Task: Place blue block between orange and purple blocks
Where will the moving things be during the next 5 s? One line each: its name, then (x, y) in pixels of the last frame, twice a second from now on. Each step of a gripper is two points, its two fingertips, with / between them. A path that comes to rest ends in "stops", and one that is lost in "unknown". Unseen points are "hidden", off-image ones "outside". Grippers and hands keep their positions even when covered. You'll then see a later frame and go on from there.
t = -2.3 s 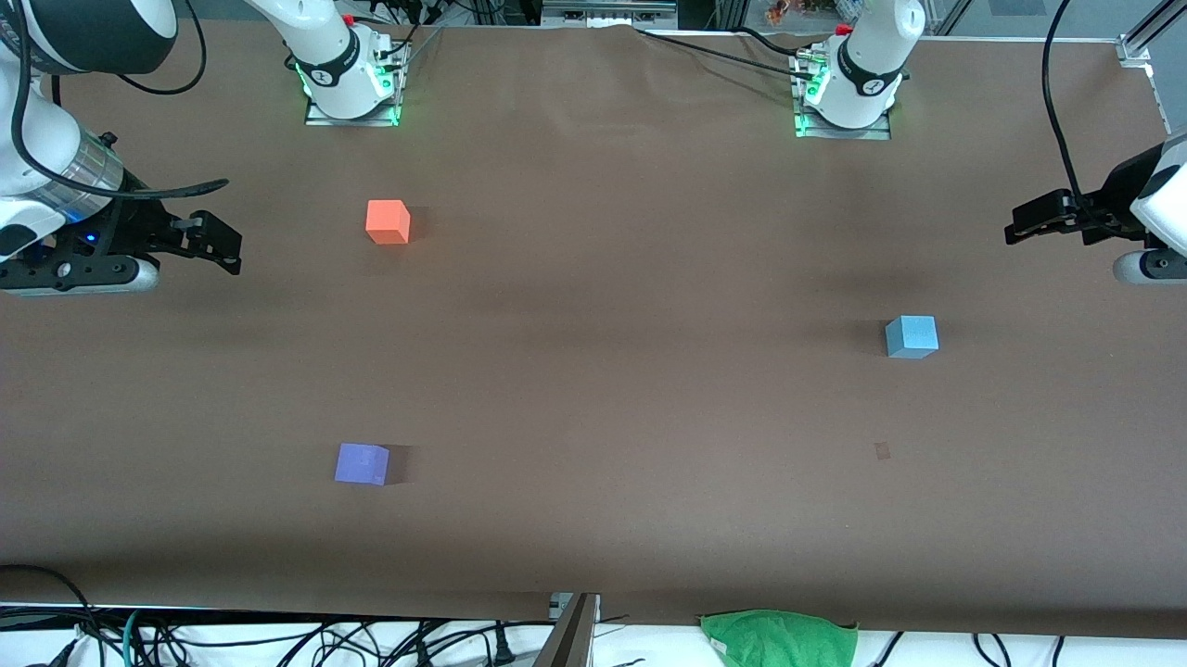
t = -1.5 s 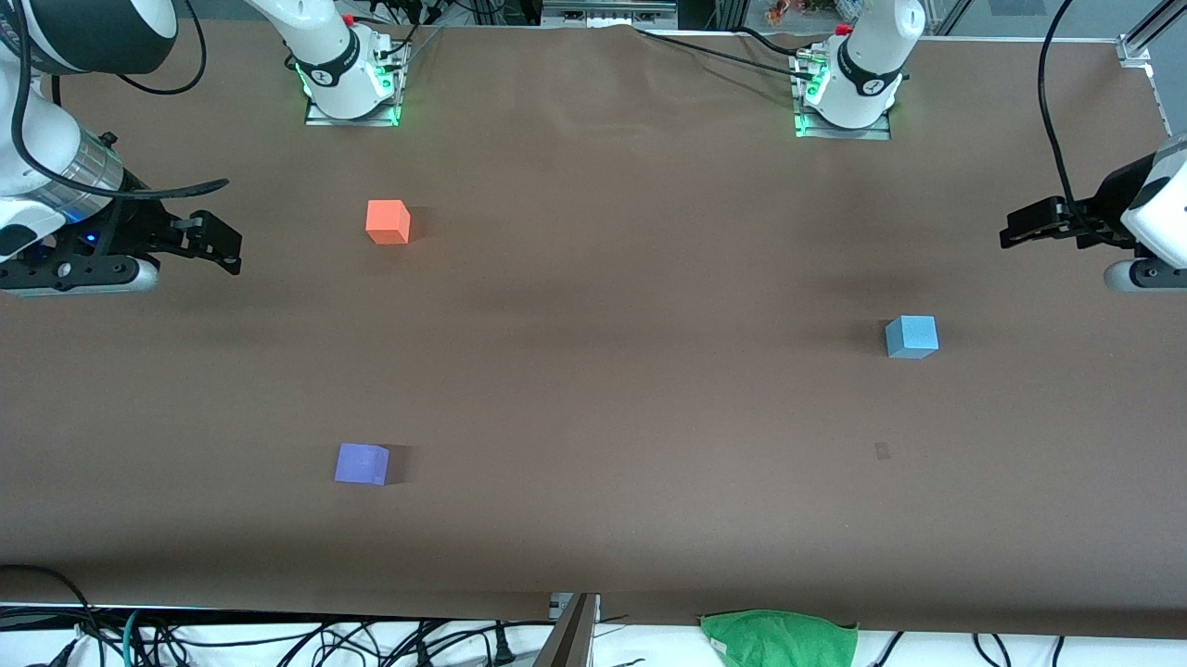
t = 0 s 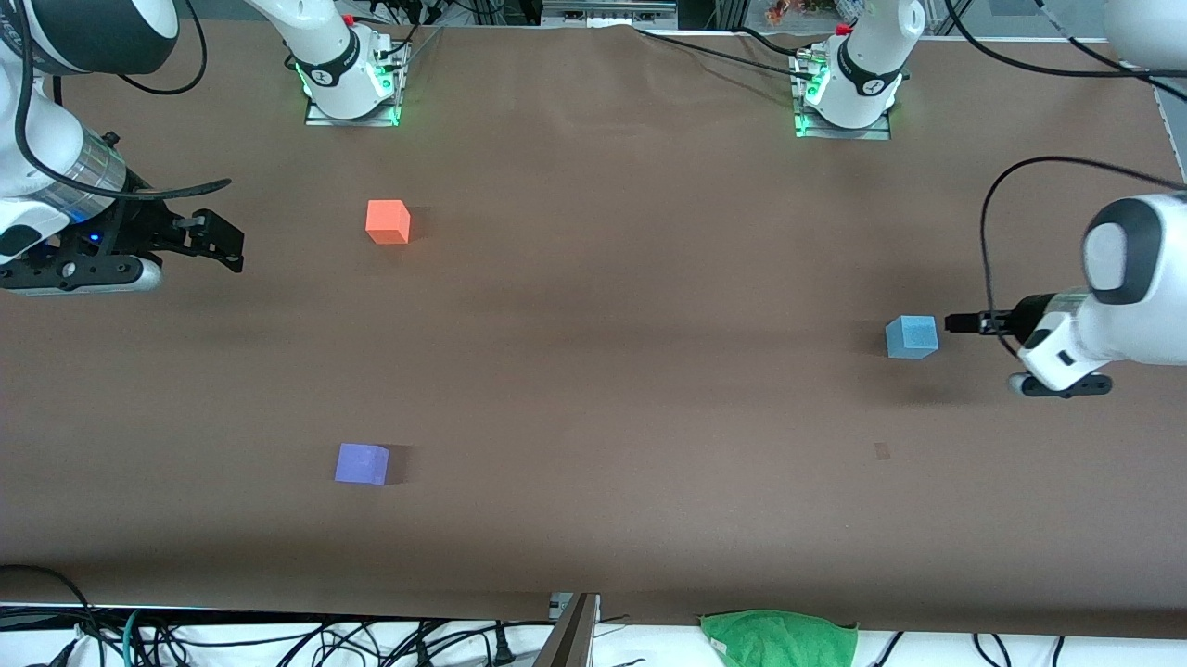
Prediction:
light blue block: (911, 335) (911, 335) (911, 335) (907, 340) (891, 360) (816, 364) (746, 358) hidden hidden (595, 339) hidden
robot's left gripper: (948, 324)/(1001, 323) (904, 340)/(952, 340) (891, 340)/(939, 343) (891, 333)/(932, 336) (900, 343)/(929, 345) (810, 359)/(842, 362) (668, 340)/(699, 338) (593, 334)/(622, 331) (578, 338)/(620, 332) (664, 366)/(720, 353) (832, 352)/(895, 342)
robot's right gripper: (163, 269)/(237, 266) (163, 269)/(237, 266) (163, 269)/(237, 266) (163, 269)/(237, 266) (163, 269)/(237, 266) (163, 269)/(236, 266) (161, 269)/(234, 266) (155, 274)/(228, 273) (164, 287)/(234, 286) (238, 319)/(302, 314) (457, 333)/(510, 327)

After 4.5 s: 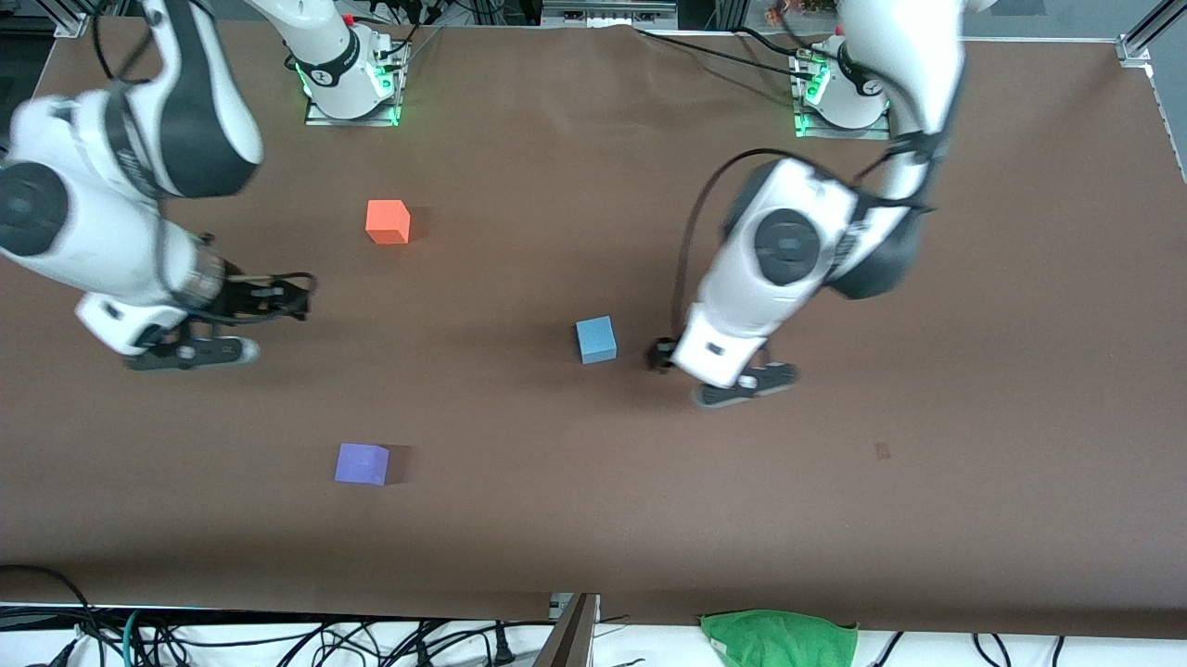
light blue block: (595, 339) hidden hidden hidden hidden hidden hidden (402, 357) (377, 354) stops
robot's left gripper: (665, 366)/(721, 353) (834, 352)/(896, 342) (1019, 280)/(1087, 273) (1012, 247)/(1084, 246) stops
robot's right gripper: (239, 319)/(303, 314) (458, 333)/(511, 328) (572, 334)/(622, 330) (566, 345)/(616, 338) (576, 343)/(621, 335) (565, 363)/(595, 357) (456, 377)/(488, 372) (387, 359)/(417, 359) (362, 355)/(391, 357) (360, 352)/(389, 355) (347, 342)/(395, 346)

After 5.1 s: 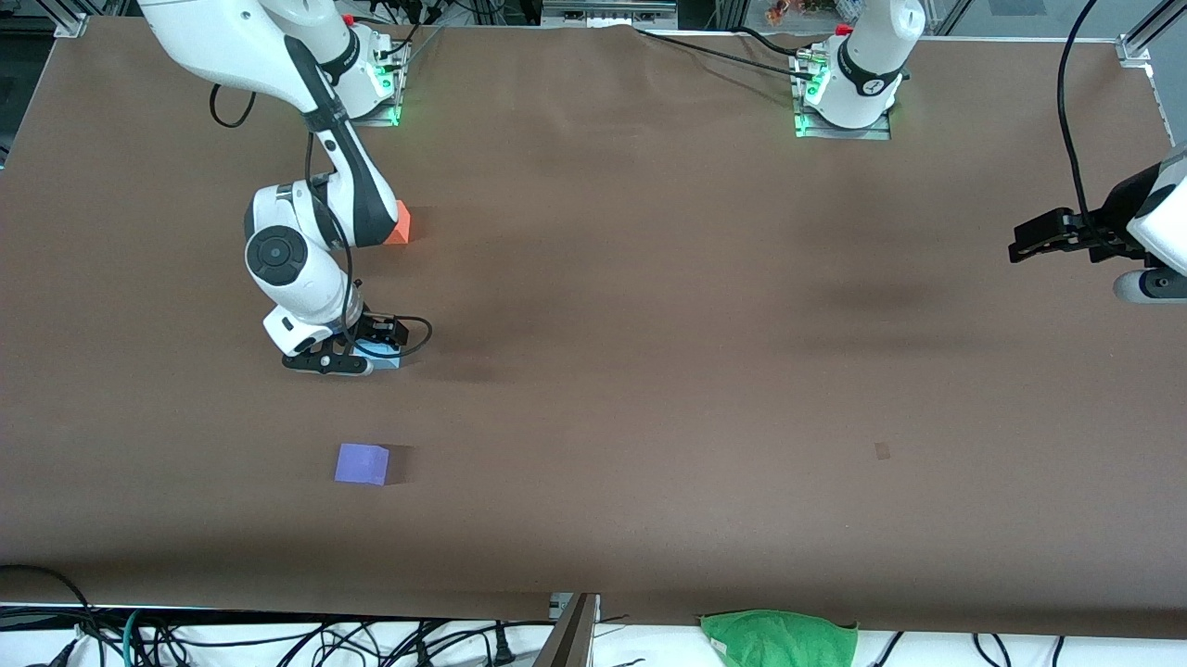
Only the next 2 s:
robot's right gripper: (345, 341)/(395, 345) (317, 329)/(373, 334) (261, 290)/(327, 292) (210, 256)/(280, 255) (180, 260)/(250, 257)

